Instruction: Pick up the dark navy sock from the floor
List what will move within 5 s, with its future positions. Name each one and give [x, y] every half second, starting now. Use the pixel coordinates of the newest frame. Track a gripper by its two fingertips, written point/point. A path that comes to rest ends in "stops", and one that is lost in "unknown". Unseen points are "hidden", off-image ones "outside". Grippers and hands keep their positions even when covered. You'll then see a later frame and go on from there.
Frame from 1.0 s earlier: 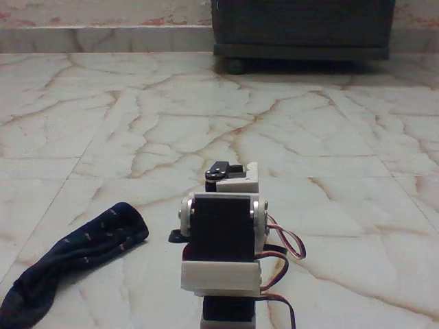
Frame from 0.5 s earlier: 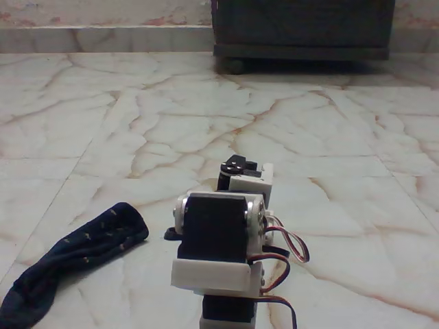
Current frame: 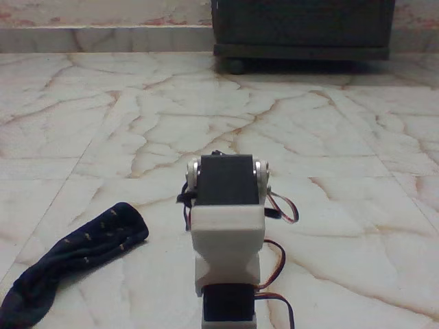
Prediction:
dark navy sock: [70, 258] [70, 258] [70, 258] [70, 258] [72, 262] [97, 260] [149, 242] [202, 221] [254, 200] [274, 192] [272, 193]
gripper: [232, 177]/[230, 176] [197, 216]/[194, 210] [144, 233]/[139, 226] [106, 258]/[102, 251] [103, 280]/[102, 278] [127, 260]/[127, 260] [198, 200]/[198, 200] [256, 186]/[256, 186] [261, 160]/[261, 159] [277, 160]/[277, 160] [262, 162]/[262, 162]

